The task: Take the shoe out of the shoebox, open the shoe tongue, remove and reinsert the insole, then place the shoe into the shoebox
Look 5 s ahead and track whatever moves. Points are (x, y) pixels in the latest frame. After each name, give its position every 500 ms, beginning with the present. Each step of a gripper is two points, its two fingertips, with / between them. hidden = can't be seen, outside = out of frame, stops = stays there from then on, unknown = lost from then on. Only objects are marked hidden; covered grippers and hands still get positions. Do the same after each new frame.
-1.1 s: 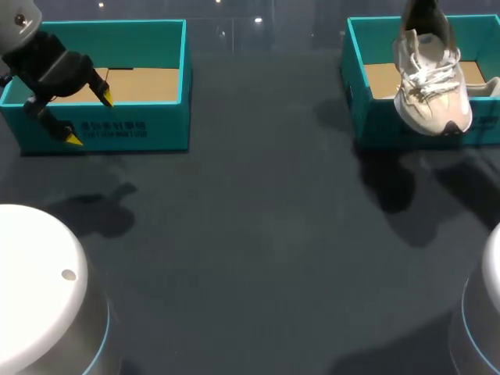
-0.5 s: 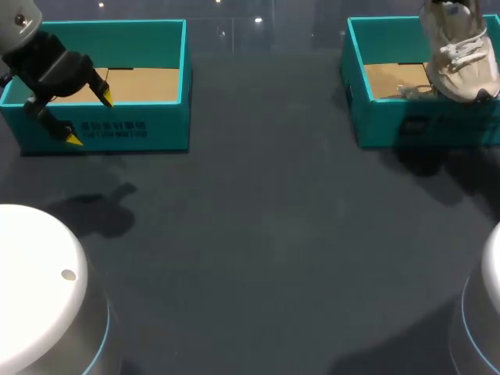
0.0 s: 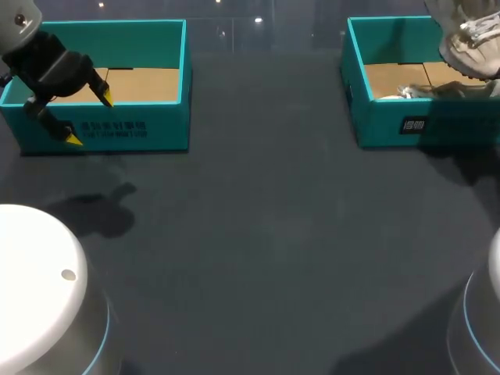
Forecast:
white sneaker: (477, 19) (495, 16) (485, 22) (473, 22) (461, 19) (448, 17) (442, 25) (436, 32) (431, 39) (428, 47) (425, 55)
robot's right gripper: outside outside outside outside outside outside outside outside (490, 32)/(498, 31) (490, 35)/(497, 33) (480, 50)/(487, 49)

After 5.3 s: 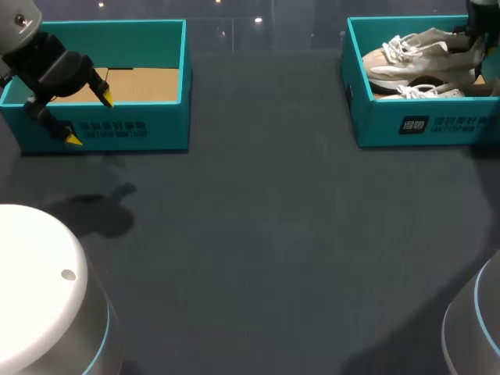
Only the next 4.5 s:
robot's left gripper: (107, 109)/(80, 142) (107, 109)/(80, 142) (107, 109)/(80, 143) (107, 109)/(80, 142) (107, 109)/(80, 142) (107, 109)/(80, 143) (107, 109)/(80, 143) (85, 98)/(70, 133) (62, 73)/(66, 103) (46, 72)/(71, 92)
robot's right gripper: (479, 56)/(486, 55) (478, 63)/(485, 62) (473, 66)/(480, 65) (467, 63)/(483, 61) (455, 49)/(492, 44) (444, 42)/(482, 36) (437, 51)/(477, 45) (431, 67)/(471, 61) (432, 69)/(473, 63) (426, 75)/(469, 70)

